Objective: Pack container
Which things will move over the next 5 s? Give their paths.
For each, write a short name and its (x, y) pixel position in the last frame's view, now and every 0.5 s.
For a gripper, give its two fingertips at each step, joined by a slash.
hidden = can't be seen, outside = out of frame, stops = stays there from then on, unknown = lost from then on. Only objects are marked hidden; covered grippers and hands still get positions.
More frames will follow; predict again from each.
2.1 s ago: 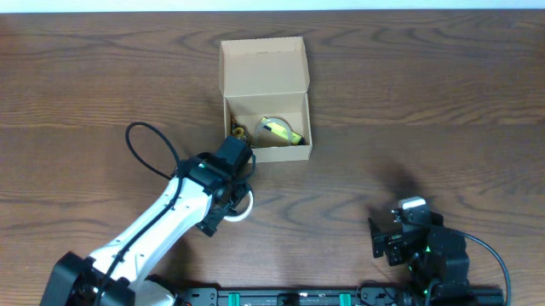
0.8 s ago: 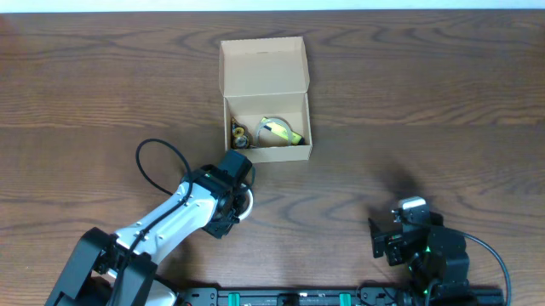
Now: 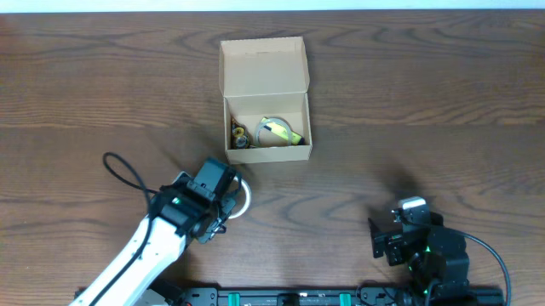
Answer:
white tape roll: (233, 200) (233, 156) (245, 105) (261, 102) (268, 115) (272, 124) (272, 125) (270, 129) stops
robot's left gripper: (220, 212)/(220, 212) (213, 158)/(213, 157) (226, 95)/(227, 95) (244, 109)/(245, 109) (250, 122)/(250, 122) (255, 126)/(256, 126) (255, 128)/(255, 128) (248, 129)/(263, 130) (239, 124)/(270, 125) (234, 99)/(274, 98) (199, 70)/(249, 66)

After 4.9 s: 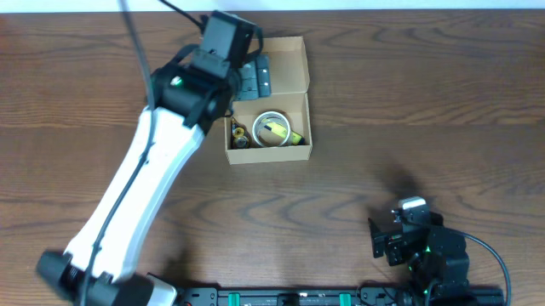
robot's left gripper: (212, 75)/(259, 72) (186, 78)/(238, 74) (185, 83)/(236, 79) (175, 81)/(226, 74) (147, 62)/(192, 44) (165, 57)/(165, 57) (181, 75)/(181, 75) (210, 82)/(210, 82) (226, 83)/(226, 82) (231, 80)/(232, 79) (228, 76)/(229, 76)
robot's right gripper: (370, 221)/(412, 209) (370, 221)/(412, 209) (371, 215)/(413, 203) (360, 187)/(402, 168) (343, 88)/(382, 75) (355, 75)/(355, 75) (345, 79)/(345, 79) (328, 75)/(328, 75) (307, 74)/(307, 74) (304, 69)/(304, 69) (298, 65)/(298, 65)

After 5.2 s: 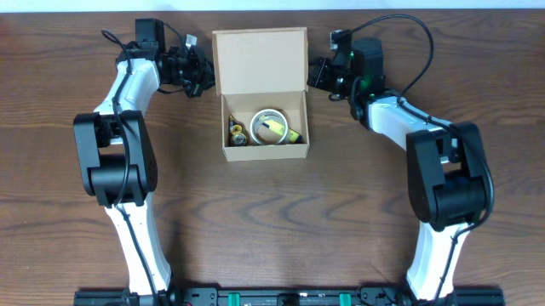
cardboard box with hinged lid: (262, 94) (260, 101) (259, 113) (259, 126) (260, 128) (260, 128) (256, 129) (253, 130) stops
robot's left gripper: (229, 73)/(229, 73) (232, 73)/(232, 72) (227, 75)/(227, 75) (221, 92)/(222, 92) (211, 98)/(211, 98) (197, 100)/(197, 100) (184, 98)/(185, 98) (184, 97)/(185, 97) (143, 93)/(191, 88) (114, 151)/(172, 146) (93, 251)/(151, 249)
robot's right gripper: (298, 64)/(298, 64) (297, 64)/(297, 64) (296, 61)/(296, 61) (292, 75)/(292, 75) (265, 105)/(265, 105) (262, 135)/(262, 135) (262, 142)/(262, 142) (256, 144)/(256, 144) (265, 136)/(291, 120) (300, 154)/(341, 129) (362, 214)/(406, 187)

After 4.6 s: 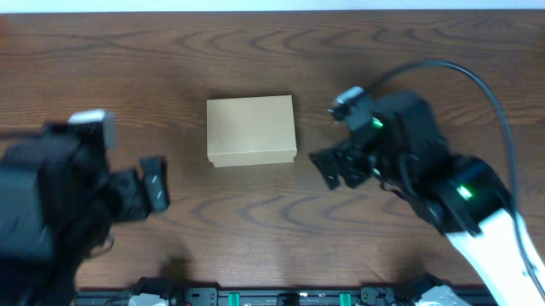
robot's left gripper: (102, 168)/(163, 163) (102, 256)/(158, 254) (138, 244)/(186, 249) (145, 229)/(188, 229) (121, 223)/(164, 208) (145, 206)/(188, 203) (149, 213)/(190, 210) stops
robot's right gripper: (315, 157)/(357, 132) (369, 222)/(414, 197) (385, 222)/(434, 204) (386, 234)/(433, 218) (385, 234)/(433, 218) (385, 234)/(433, 218) (385, 234)/(433, 218) (385, 234)/(433, 218) (386, 234)/(434, 218) (395, 196)/(445, 195) (391, 203)/(436, 206)

